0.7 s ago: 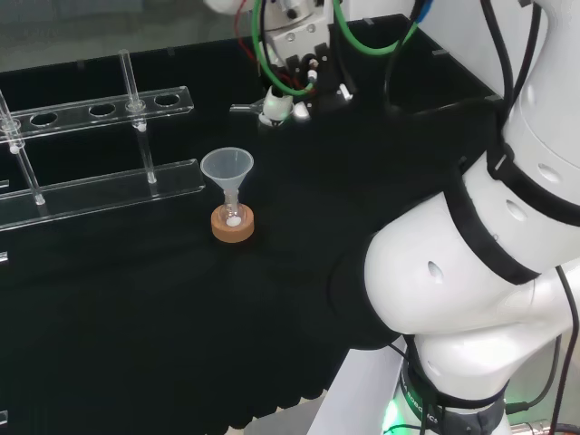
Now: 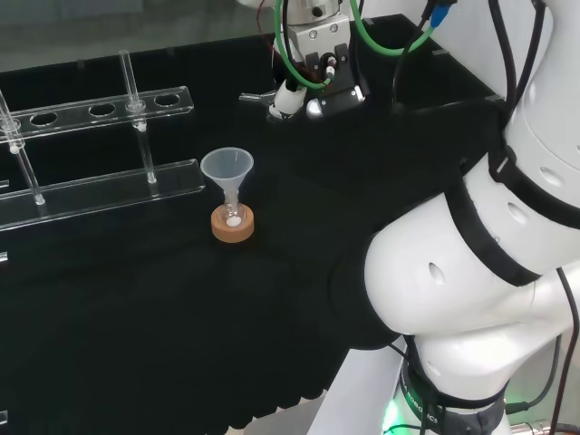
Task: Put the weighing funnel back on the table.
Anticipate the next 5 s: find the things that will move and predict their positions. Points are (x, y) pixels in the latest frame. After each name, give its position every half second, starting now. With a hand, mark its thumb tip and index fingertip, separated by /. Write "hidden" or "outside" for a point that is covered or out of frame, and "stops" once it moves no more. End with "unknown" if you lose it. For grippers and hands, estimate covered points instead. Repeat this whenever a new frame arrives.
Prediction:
glass weighing funnel: (265, 99) (265, 103) (264, 106) (253, 115) (250, 131) (249, 146) (251, 150) (252, 155) (253, 159) stops
robot hand: (274, 118)/(278, 92) (273, 122)/(278, 96) (271, 124)/(276, 99) (261, 130)/(263, 107) (258, 143)/(259, 121) (259, 156)/(258, 135) (260, 160)/(259, 140) (262, 165)/(259, 144) (263, 168)/(260, 148) stops

